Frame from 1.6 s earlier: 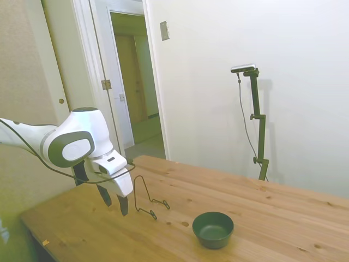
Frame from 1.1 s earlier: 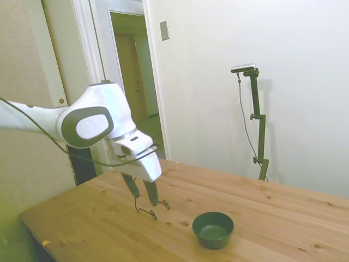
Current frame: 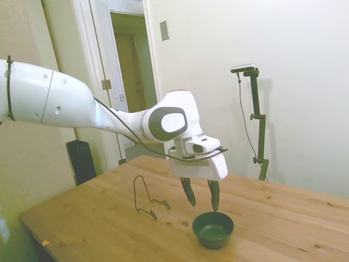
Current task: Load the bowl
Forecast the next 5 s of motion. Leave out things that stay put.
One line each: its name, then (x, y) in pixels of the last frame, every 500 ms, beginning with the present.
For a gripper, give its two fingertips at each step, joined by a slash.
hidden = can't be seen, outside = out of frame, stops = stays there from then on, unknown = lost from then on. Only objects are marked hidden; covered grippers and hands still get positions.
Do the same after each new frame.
dark green bowl: (213, 230) (213, 230) (213, 230) (213, 230) (213, 230) (213, 230) (216, 230) (197, 209) (164, 175) (157, 174) (150, 181)
gripper: (215, 209)/(194, 205) (205, 214)/(187, 208) (204, 215)/(186, 208) (208, 221)/(190, 214) (203, 215)/(189, 210) (205, 221)/(197, 217) (204, 220)/(203, 220) (175, 179)/(175, 179) (149, 162)/(149, 161) (145, 155)/(145, 155) (142, 164)/(142, 164)

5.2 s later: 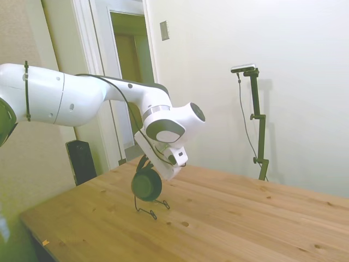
dark green bowl: (147, 185) (147, 188) (149, 191) (150, 193) (148, 193) stops
gripper: (139, 171)/(139, 171) (137, 178)/(137, 178) (140, 179)/(140, 179) (142, 180)/(142, 180) (139, 182)/(139, 182) (138, 183)/(138, 183) (142, 183)/(142, 183) (144, 181)/(144, 181) (146, 184)/(143, 181) (148, 182)/(140, 173) (153, 178)/(138, 169)

